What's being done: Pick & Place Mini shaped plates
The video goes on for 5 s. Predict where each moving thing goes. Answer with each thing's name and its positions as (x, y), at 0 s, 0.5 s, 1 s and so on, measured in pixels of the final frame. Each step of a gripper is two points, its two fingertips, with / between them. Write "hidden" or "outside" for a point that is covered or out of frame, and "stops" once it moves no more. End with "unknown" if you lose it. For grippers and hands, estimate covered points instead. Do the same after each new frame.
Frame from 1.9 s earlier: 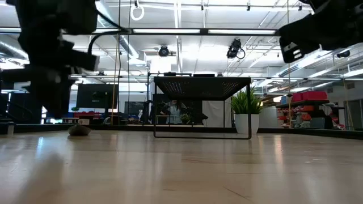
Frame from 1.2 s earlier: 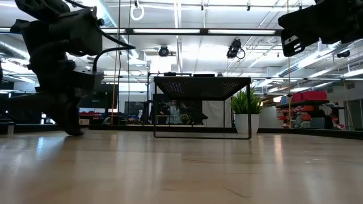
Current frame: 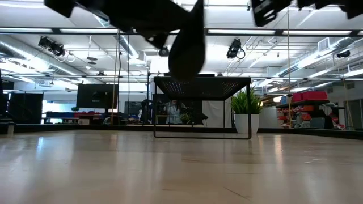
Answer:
small dark teardrop-shaped plate: (187, 51) (219, 27) (228, 26) (237, 36) (281, 72) (244, 44) hidden hidden hidden hidden hidden
robot's left gripper: (188, 20)/(188, 20) outside outside outside outside (195, 39)/(193, 35) (203, 42)/(202, 39) (204, 43)/(203, 39) (204, 42)/(203, 39) (206, 41)/(205, 37) (207, 39)/(206, 35)
robot's right gripper: outside outside outside outside (282, 42)/(282, 42) (254, 20)/(254, 20) (216, 65)/(216, 65) (215, 75)/(215, 75) (219, 78)/(218, 77) (216, 75)/(216, 75) (217, 82)/(217, 82)

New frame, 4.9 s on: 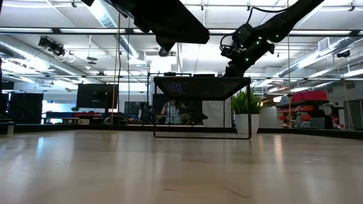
robot's left gripper: (207, 39)/(206, 35) (207, 39)/(206, 35) (207, 39)/(206, 35) (207, 39)/(206, 35) (207, 40)/(206, 36) (208, 47)/(209, 44) (191, 48)/(192, 47) (133, 52)/(133, 52) (104, 42)/(104, 41) (95, 42)/(95, 42) (89, 48)/(89, 48)
robot's right gripper: (217, 85)/(217, 85) (218, 85)/(218, 85) (218, 87)/(218, 87) (222, 55)/(222, 55) (279, 12)/(279, 12) (295, 26)/(295, 26) (284, 51)/(284, 51) (287, 54)/(285, 56) stops

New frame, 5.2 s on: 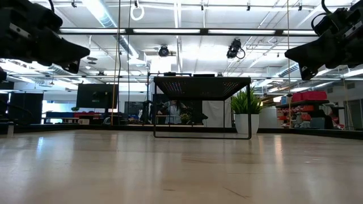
robot's left gripper: (88, 55)/(87, 54) (89, 56)/(87, 55) (89, 56)/(88, 55) (89, 56)/(88, 55) (89, 56)/(88, 55) (89, 56)/(88, 55) (89, 48)/(88, 47) (90, 41)/(88, 40) stops
robot's right gripper: (287, 54)/(285, 55) (287, 53)/(286, 55) (298, 43)/(296, 45) (295, 46)/(293, 48) stops

